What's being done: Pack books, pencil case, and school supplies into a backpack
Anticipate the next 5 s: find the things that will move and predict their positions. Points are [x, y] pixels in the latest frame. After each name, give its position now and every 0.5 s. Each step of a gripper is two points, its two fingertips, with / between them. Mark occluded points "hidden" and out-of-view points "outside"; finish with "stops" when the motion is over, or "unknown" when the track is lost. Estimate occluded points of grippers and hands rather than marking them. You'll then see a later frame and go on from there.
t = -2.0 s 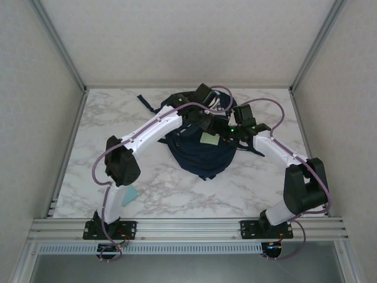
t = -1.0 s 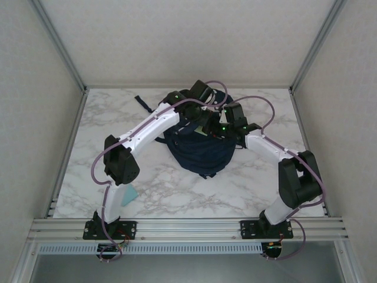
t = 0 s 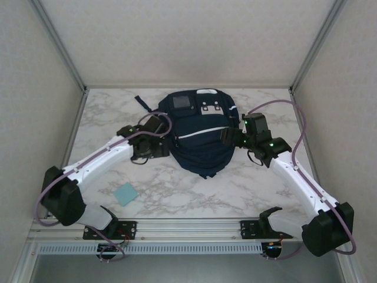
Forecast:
teal notepad: [125, 194] [125, 194] [127, 194] [128, 193] [129, 192] [130, 189] [130, 189] [131, 186] [131, 183] [151, 156] [167, 134]
left gripper: [167, 156]/[166, 141] [111, 192]/[144, 174] [115, 204]/[143, 182] [117, 202]/[142, 181] [119, 197]/[146, 175] [116, 197]/[146, 174] [118, 200]/[146, 178] [121, 195]/[144, 177] [125, 190]/[143, 176] [146, 164]/[159, 148] [164, 143]/[172, 126]
right gripper: [221, 140]/[223, 129] [214, 144]/[216, 131] [213, 144]/[214, 132] [213, 144]/[214, 132] [212, 144]/[213, 132] [212, 144]/[213, 132] [211, 144]/[213, 132] [211, 144]/[213, 132] [211, 144]/[213, 132] [191, 147]/[192, 135] [175, 148]/[175, 135]

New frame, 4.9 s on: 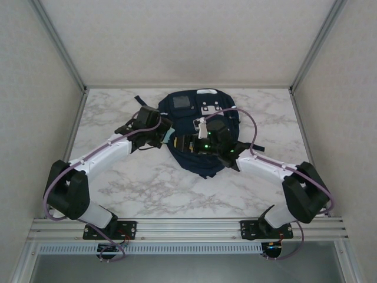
teal notepad: [166, 134] [173, 133] [178, 133] [216, 136] [254, 139] [241, 137] [226, 135] [214, 130] [210, 129] [210, 129] hidden
left gripper: [163, 143]/[171, 126] [168, 141]/[176, 123] [166, 143]/[180, 119] [188, 148]/[199, 131] [209, 152]/[217, 143] [209, 145]/[216, 138] [210, 137]/[215, 132] [209, 131]/[213, 127] [207, 129]/[212, 126] [206, 128]/[211, 124] [181, 121]/[182, 114]
right gripper: [175, 149]/[176, 137] [173, 141]/[174, 129] [178, 140]/[180, 130] [212, 145]/[216, 134] [247, 150]/[253, 139] [236, 146]/[242, 136] [224, 141]/[229, 133] [214, 135]/[219, 127] [220, 138]/[216, 123] [221, 141]/[225, 128] [203, 144]/[207, 132]

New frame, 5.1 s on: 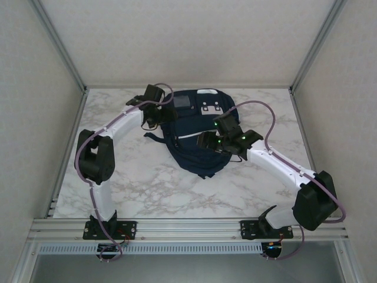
left gripper: [175, 120]/[175, 112] [175, 124]/[176, 118] [176, 133]/[180, 127] [179, 142]/[183, 135] [179, 142]/[183, 135] [179, 142]/[183, 135] [177, 140]/[181, 133] [176, 138]/[179, 132] stops
right gripper: [198, 145]/[202, 133] [205, 151]/[208, 140] [216, 144]/[217, 136] [222, 136]/[221, 129] [195, 147]/[196, 135] [184, 152]/[181, 140] [186, 155]/[186, 142] [188, 157]/[188, 144] [189, 157]/[183, 146] [200, 163]/[196, 151] [207, 162]/[205, 152]

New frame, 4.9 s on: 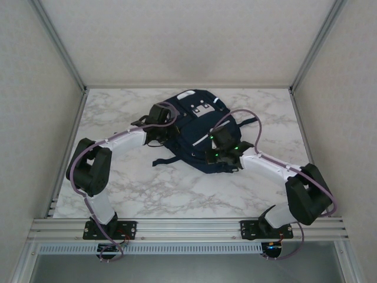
navy backpack: [199, 131] [196, 130] [192, 130] [185, 130] [178, 131] [173, 130] stops
left gripper: [175, 136]/[178, 130] [175, 142]/[182, 131] [174, 147]/[186, 132] [161, 139]/[169, 128] [148, 131]/[152, 123] [143, 131]/[147, 124] [152, 143]/[159, 133] [161, 156]/[171, 143] [162, 155]/[172, 141] [144, 151]/[158, 138] [113, 145]/[135, 133]
right gripper: [208, 163]/[206, 152] [205, 161]/[201, 152] [203, 159]/[196, 151] [202, 155]/[196, 147] [202, 151]/[196, 144] [200, 151]/[194, 143] [197, 155]/[190, 147] [193, 159]/[186, 152] [198, 148]/[192, 142] [212, 142]/[217, 140] [232, 141]/[254, 141]

